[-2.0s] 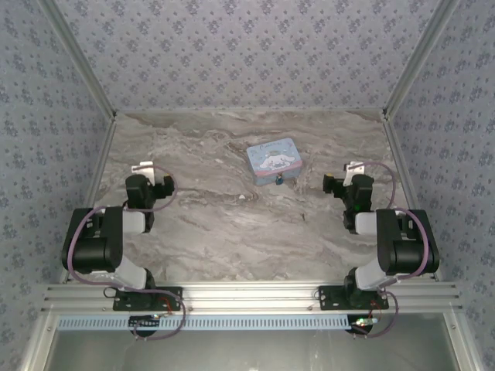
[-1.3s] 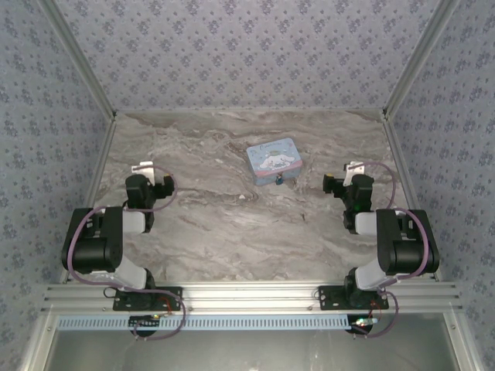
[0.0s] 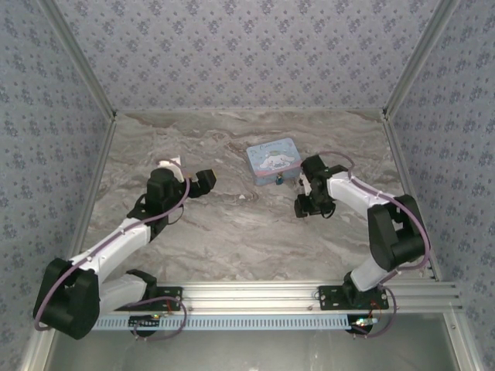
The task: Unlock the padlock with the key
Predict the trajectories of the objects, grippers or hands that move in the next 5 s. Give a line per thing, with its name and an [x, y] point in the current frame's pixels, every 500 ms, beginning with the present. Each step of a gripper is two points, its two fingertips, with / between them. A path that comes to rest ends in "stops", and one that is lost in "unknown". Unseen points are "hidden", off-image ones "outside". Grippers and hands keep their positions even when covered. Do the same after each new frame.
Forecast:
small metal key: [303, 217] [303, 217] [303, 217] [299, 208] [286, 173] [277, 152] [275, 150] [272, 153] [266, 156] [254, 161] [249, 176]
robot's left gripper: [191, 177]/[212, 172] [191, 174]/[212, 169] [191, 174]/[213, 169] [192, 173]/[214, 168] [223, 162]/[238, 161] [257, 160]/[264, 158] [268, 155]/[272, 154] [272, 154]/[272, 154] [261, 156]/[262, 156] [251, 165]/[251, 166] [246, 178]/[246, 178]
robot's right gripper: [301, 214]/[315, 213] [299, 214]/[309, 213] [301, 214]/[305, 214] [300, 212]/[300, 212] [288, 170]/[289, 170] [280, 150]/[281, 150] [278, 150]/[278, 150] [276, 152]/[276, 152] [277, 159]/[281, 161] [273, 168]/[281, 163] [253, 175]/[257, 167]

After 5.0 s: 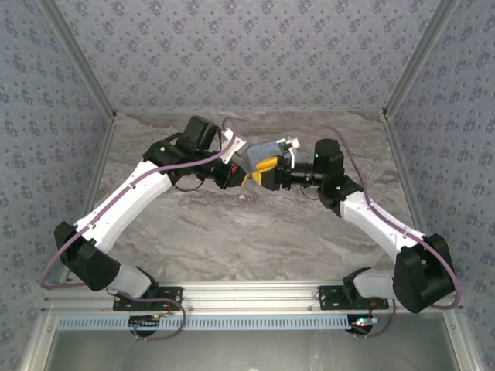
small metal key: [249, 176] [248, 177] [248, 177] [249, 175] [247, 166] [244, 154] [243, 154] [243, 154] [245, 156] [246, 159] [246, 160]
robot's left gripper: [246, 178]/[246, 179] [246, 179]/[246, 179] [246, 179]/[246, 179] [242, 176]/[247, 180] [227, 156]/[242, 160] [234, 150]/[246, 151] [241, 148]/[244, 148] [241, 149]/[241, 149] [243, 151]/[244, 151] [244, 156]/[245, 156] [245, 156]/[245, 156]
robot's right gripper: [253, 175]/[257, 168] [249, 181]/[251, 176] [250, 181]/[251, 180] [252, 181]/[252, 180] [255, 162]/[256, 162] [247, 158]/[248, 158] [243, 158]/[244, 158] [243, 162]/[245, 162] [247, 167]/[249, 162] [245, 166]/[246, 162] [245, 166]/[245, 165]

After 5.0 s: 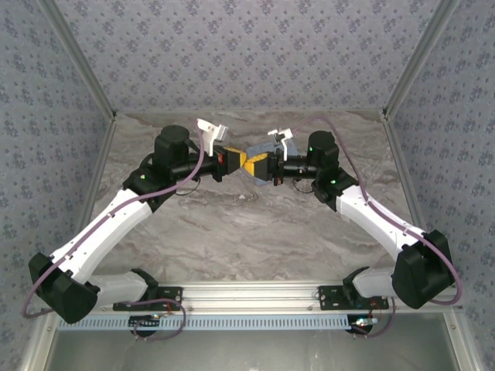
light blue cartoon tin box: [274, 161] [274, 161] [274, 161] [274, 161] [274, 161] [274, 161] [265, 166] [258, 170] stops
small teal padlock: hidden hidden [279, 180] [279, 180] [279, 180] [279, 181] [265, 185] [253, 189] [253, 189] hidden hidden
small metal key: [246, 160] [247, 162] [283, 159] [291, 163] [294, 164] [294, 164] [292, 167] [281, 170] [273, 171] stops
robot's left gripper: [245, 156]/[245, 156] [240, 153]/[249, 157] [219, 150]/[239, 147] [242, 170]/[260, 163] [246, 176]/[262, 168] [244, 179]/[260, 172] [228, 182]/[243, 175] [210, 184]/[229, 175] [223, 186]/[240, 182] [239, 191]/[255, 189] [247, 190]/[260, 188]
robot's right gripper: [245, 166]/[245, 165] [246, 167]/[247, 167] [286, 163]/[286, 163] [296, 167]/[297, 167] [296, 167]/[297, 167] [296, 169]/[297, 169] [295, 170]/[295, 170] [281, 176]/[282, 176] [273, 172]/[273, 173] stops

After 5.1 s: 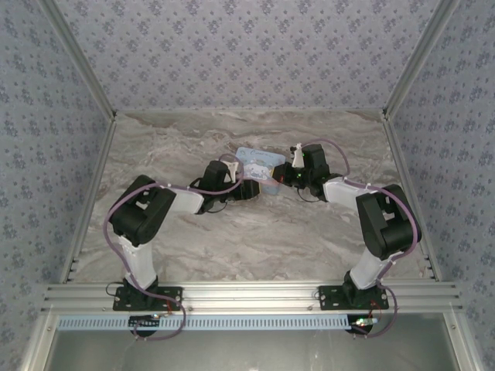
small metal key: [271, 169] [271, 169] [271, 169] [272, 171] [274, 187] [273, 196] [271, 198] [270, 197] [268, 196] stops
robot's left gripper: [248, 190]/[260, 188] [252, 188]/[261, 186] [258, 189]/[264, 187] [258, 188]/[262, 186] [259, 189]/[262, 187] stops
robot's right gripper: [272, 173]/[272, 173] [272, 173]/[272, 173] [272, 173]/[272, 173] [273, 173]/[273, 173] [277, 186]/[277, 186] [276, 203]/[276, 203] [274, 201]/[274, 201] [272, 200]/[272, 200] [271, 200]/[271, 200] stops

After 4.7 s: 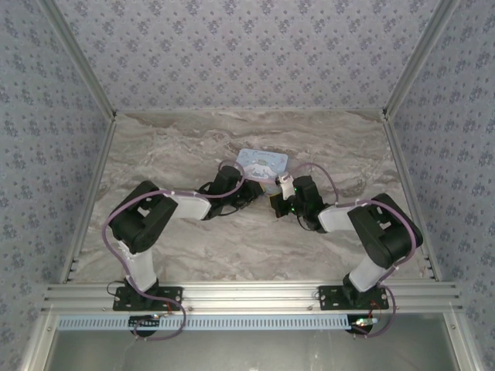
robot's right gripper: [270, 197]/[271, 197] [270, 195]/[270, 195] [267, 191]/[267, 191] [266, 190]/[267, 190] [268, 197]/[269, 197] [267, 201]/[268, 201] [264, 199]/[265, 199] [263, 199]/[263, 199] [263, 199]/[263, 199] [267, 194]/[271, 196] [273, 192]/[286, 184]

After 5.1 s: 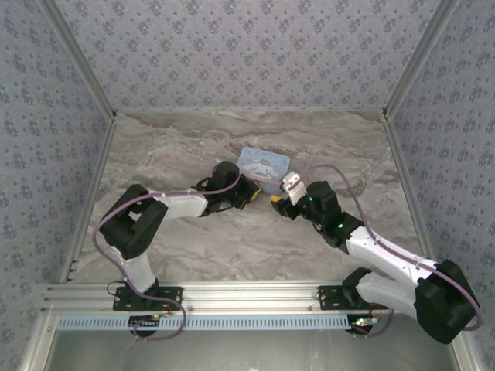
small teal padlock: [258, 188] [259, 190] [259, 192] [259, 191] hidden hidden [260, 191] [262, 192] [262, 194] [258, 196] [256, 198]
small metal key: [270, 196] [266, 195] [262, 194] hidden hidden hidden [263, 194] [264, 196] [263, 198] [255, 200] [250, 201]
robot's left gripper: [258, 191]/[258, 190] [259, 196]/[259, 195] [260, 196]/[260, 195] [260, 196]/[260, 195] [260, 193]/[260, 191] [258, 193]/[258, 192] [246, 196]/[254, 181] [223, 182]/[235, 165] [216, 175]/[233, 161] [230, 170]/[246, 158] [230, 179]/[246, 168]
robot's right gripper: [273, 196]/[285, 185] [266, 211]/[273, 196] [265, 205]/[268, 198] [264, 199]/[264, 197] [264, 195]/[264, 194] [262, 195]/[262, 195] [264, 194]/[265, 194] [267, 196]/[267, 196] [266, 201]/[268, 204] [272, 198]/[284, 205] [268, 195]/[279, 199]

